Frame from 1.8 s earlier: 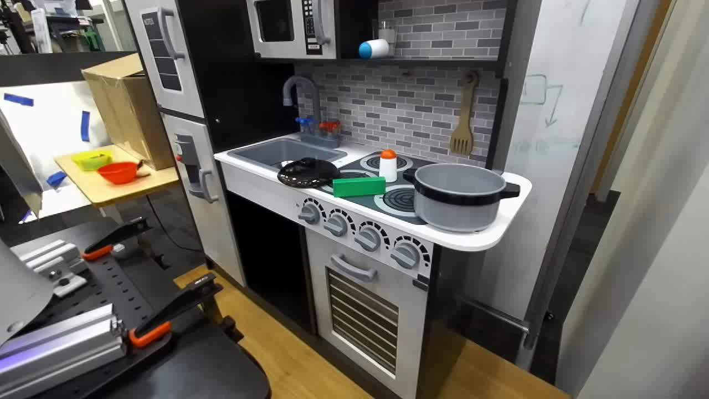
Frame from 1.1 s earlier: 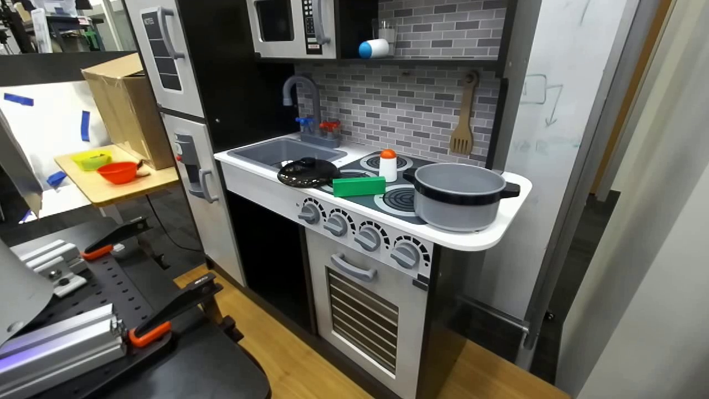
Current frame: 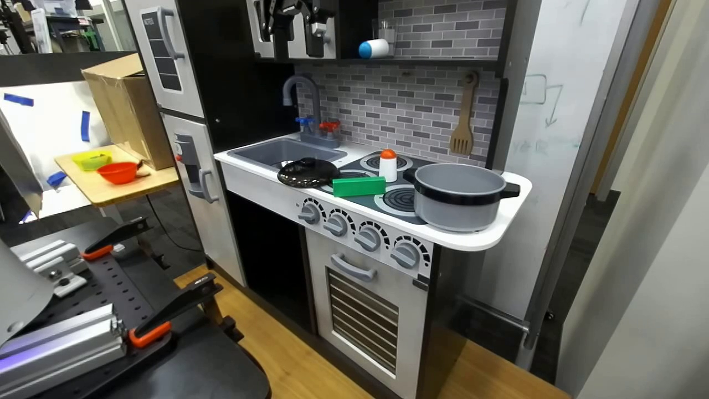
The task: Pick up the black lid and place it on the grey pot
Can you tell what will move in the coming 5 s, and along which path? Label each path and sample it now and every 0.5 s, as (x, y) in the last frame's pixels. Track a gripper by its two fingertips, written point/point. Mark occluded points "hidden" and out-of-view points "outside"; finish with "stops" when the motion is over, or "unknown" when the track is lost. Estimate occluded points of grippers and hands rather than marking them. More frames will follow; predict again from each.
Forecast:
black robot gripper: (281, 60)/(315, 57) (263, 60)/(292, 63) (251, 65)/(277, 76) (253, 71)/(281, 79) (262, 87)/(289, 95) (271, 106)/(297, 114) (286, 121)/(310, 131) (295, 129)/(316, 143) (298, 140)/(316, 157) (302, 140)/(321, 158) (305, 136)/(325, 154)

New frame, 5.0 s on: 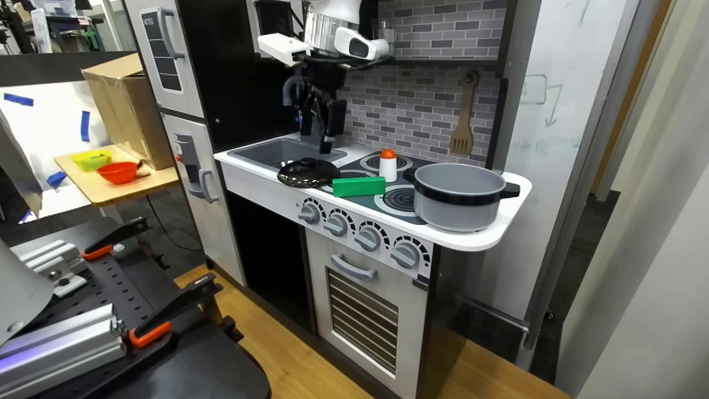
black pot lid: (308, 172) (308, 172) (308, 172) (309, 172) (309, 171) (310, 171) (311, 171) (314, 165) (321, 149) (334, 145) (351, 140)
black robot gripper: (305, 136)/(325, 154) (306, 137)/(327, 154) (302, 146)/(322, 162) (299, 154)/(317, 171) (300, 160)/(314, 173) (305, 162)/(314, 170) (308, 162)/(314, 169) (311, 156)/(315, 161) (318, 139)/(322, 143) (331, 135)/(335, 139) (347, 130)/(351, 134)

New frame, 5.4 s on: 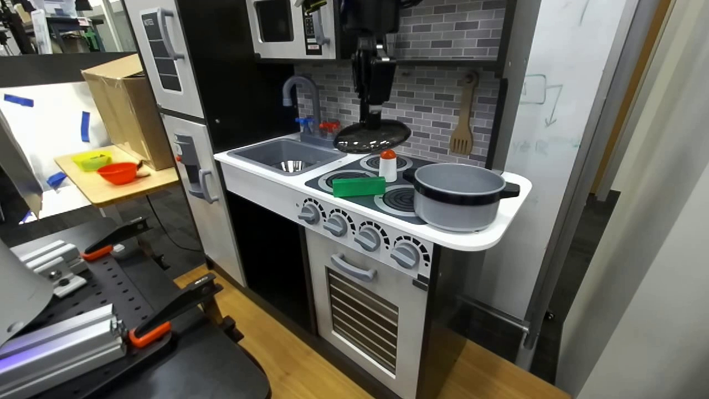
black pot lid: (372, 135) (406, 134) (441, 133) (456, 136) (458, 142) (454, 149) (449, 152) (445, 155) (448, 163) (452, 173) (454, 174)
black robot gripper: (367, 124)/(371, 129) (401, 123)/(406, 127) (436, 121)/(440, 126) (451, 125)/(456, 129) (454, 131)/(458, 136) (450, 138)/(454, 144) (445, 140)/(449, 145) (441, 142)/(445, 148) (444, 152)/(448, 157) (449, 162)/(453, 167) (449, 162)/(454, 168)

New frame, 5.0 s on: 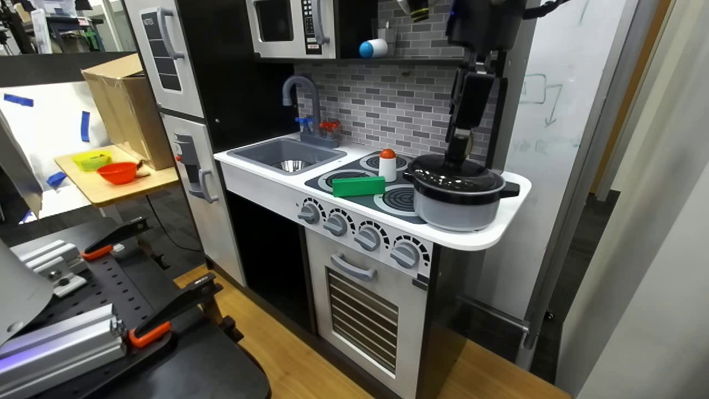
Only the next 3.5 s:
black robot gripper: (449, 162)/(454, 168) (450, 161)/(455, 169) (451, 161)/(455, 169) (444, 154)/(445, 166) (430, 143)/(427, 159) (418, 135)/(412, 156) (439, 167)/(438, 201) (440, 182)/(438, 223)

